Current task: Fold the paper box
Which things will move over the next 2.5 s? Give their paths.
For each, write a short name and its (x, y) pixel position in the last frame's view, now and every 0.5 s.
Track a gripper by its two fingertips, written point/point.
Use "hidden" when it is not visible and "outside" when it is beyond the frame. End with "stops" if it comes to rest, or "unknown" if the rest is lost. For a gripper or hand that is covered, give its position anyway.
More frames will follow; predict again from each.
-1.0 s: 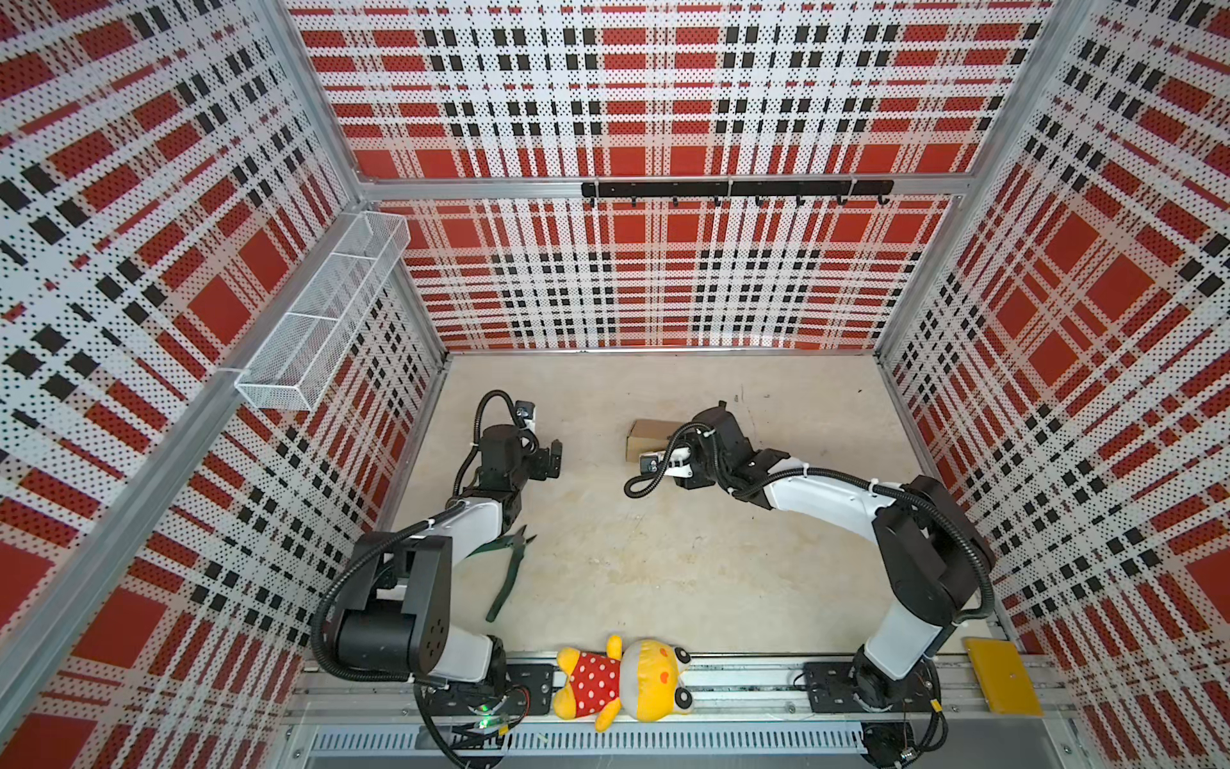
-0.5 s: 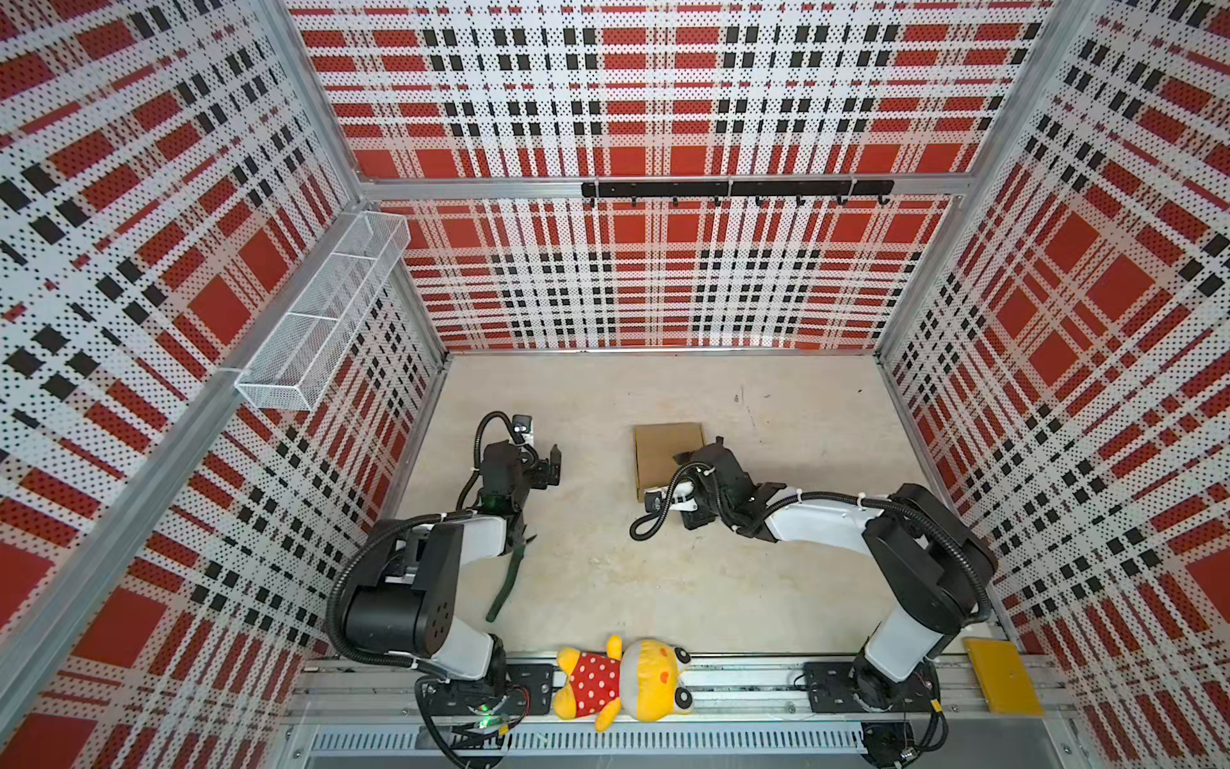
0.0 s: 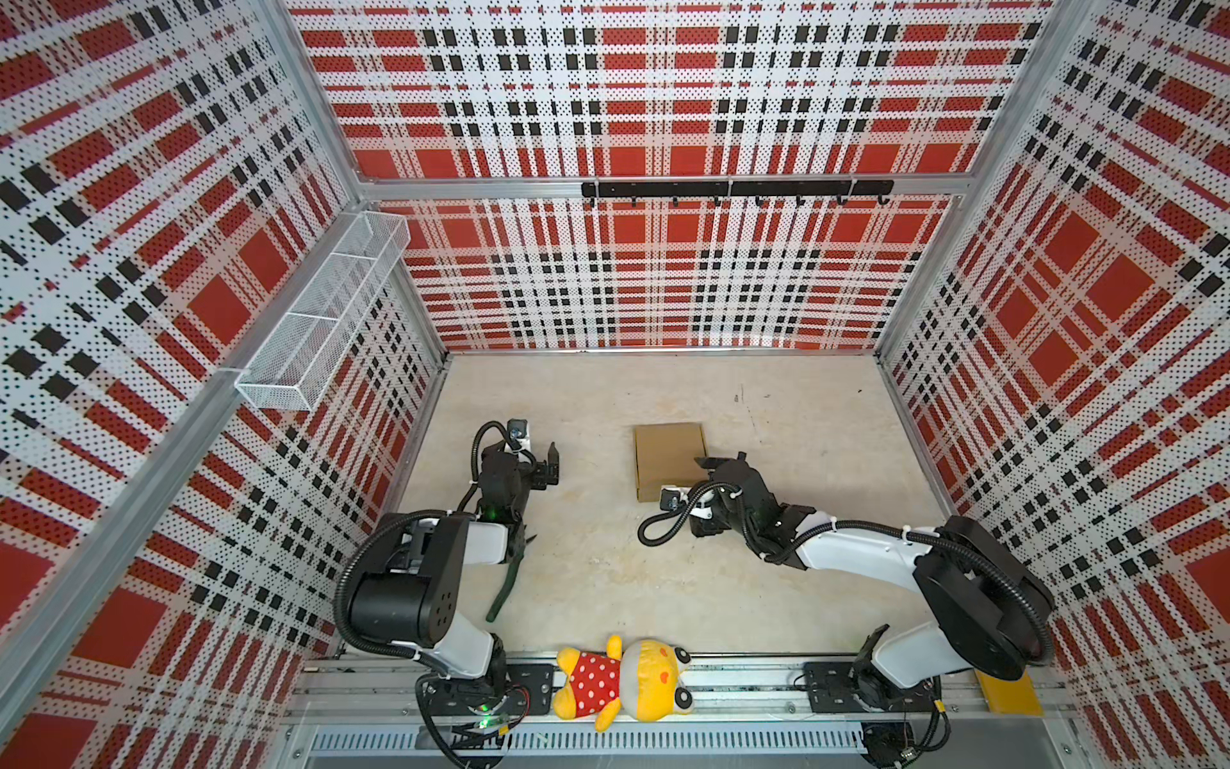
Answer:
robot's right gripper: (692, 506)/(699, 461) (736, 479)/(767, 444) (791, 460)/(838, 449) (790, 453)/(836, 447) (802, 445)/(849, 445) (803, 447)/(850, 447)

